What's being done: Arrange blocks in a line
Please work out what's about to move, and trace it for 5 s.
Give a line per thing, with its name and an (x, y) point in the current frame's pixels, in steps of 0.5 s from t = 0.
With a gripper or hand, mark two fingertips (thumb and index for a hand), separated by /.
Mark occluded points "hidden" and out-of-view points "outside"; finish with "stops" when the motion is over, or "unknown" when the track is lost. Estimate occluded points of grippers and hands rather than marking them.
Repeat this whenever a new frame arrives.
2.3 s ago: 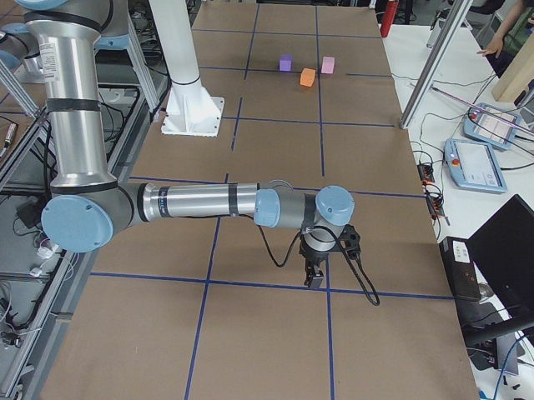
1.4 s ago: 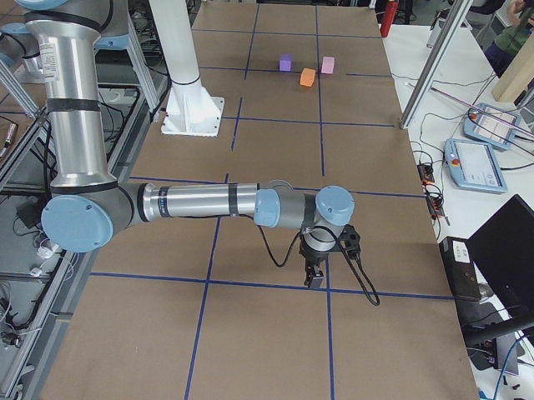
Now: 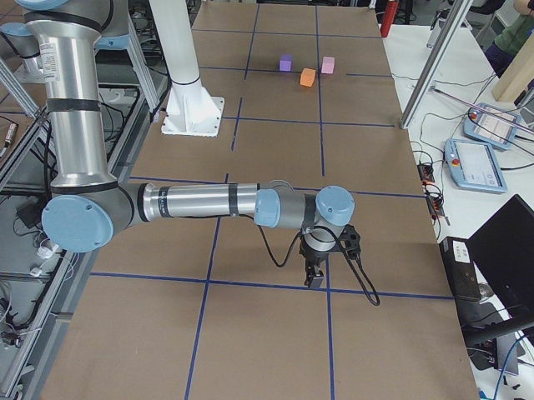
orange block: (308, 78) (308, 78) (308, 78) (308, 78) (308, 78) (308, 78) (308, 78) (308, 78) (307, 78) (308, 68) (309, 53)
robot's left gripper: (306, 3)/(305, 9) (310, 24)/(309, 31) (309, 46)/(308, 52) (308, 60)/(306, 67) (303, 70)/(301, 78) (304, 71)/(301, 79) (303, 74)/(299, 82) (303, 76)/(299, 84) (303, 78)/(300, 86) (304, 76)/(302, 81) (305, 56)/(303, 61)

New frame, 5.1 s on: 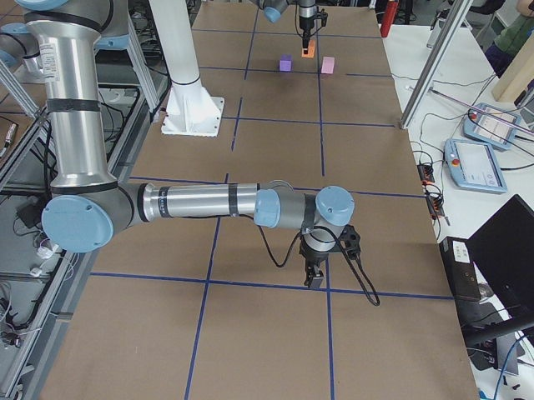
orange block: (309, 49) (304, 48) (304, 52) (305, 55) (306, 59) (307, 60) stops
robot's left gripper: (303, 52)/(302, 57) (298, 51)/(297, 56) (302, 57)/(301, 62) (301, 60)/(300, 65) (300, 61)/(299, 66) (301, 62)/(300, 67) stops

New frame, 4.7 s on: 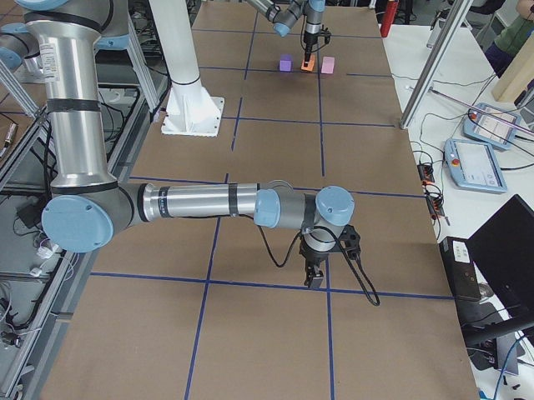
robot's left gripper: (302, 65)/(301, 70) (301, 66)/(300, 70) (301, 65)/(300, 71) (301, 63)/(300, 70) (302, 60)/(301, 67) (305, 53)/(304, 60) (310, 42)/(309, 50) (310, 20)/(309, 29) (294, 13)/(294, 18) (285, 11)/(285, 16) (286, 6)/(286, 12)

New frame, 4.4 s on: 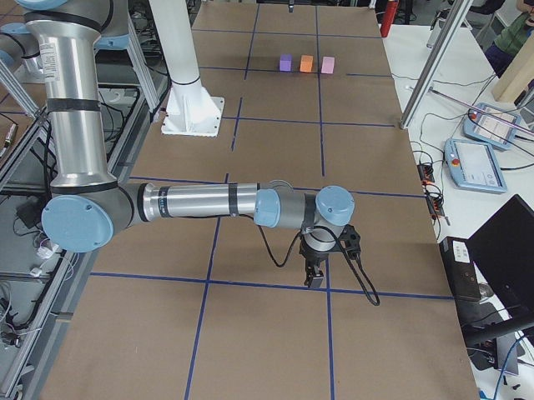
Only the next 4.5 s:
person's hand: outside outside outside outside (498, 38)/(489, 42) (487, 42)/(477, 41) (482, 44)/(471, 41) (483, 45)/(472, 42) (484, 47)/(474, 44) (485, 49)/(476, 45)
robot's left gripper: (285, 11)/(286, 16) (285, 8)/(285, 14) outside/(286, 6) outside/(289, 2) stops

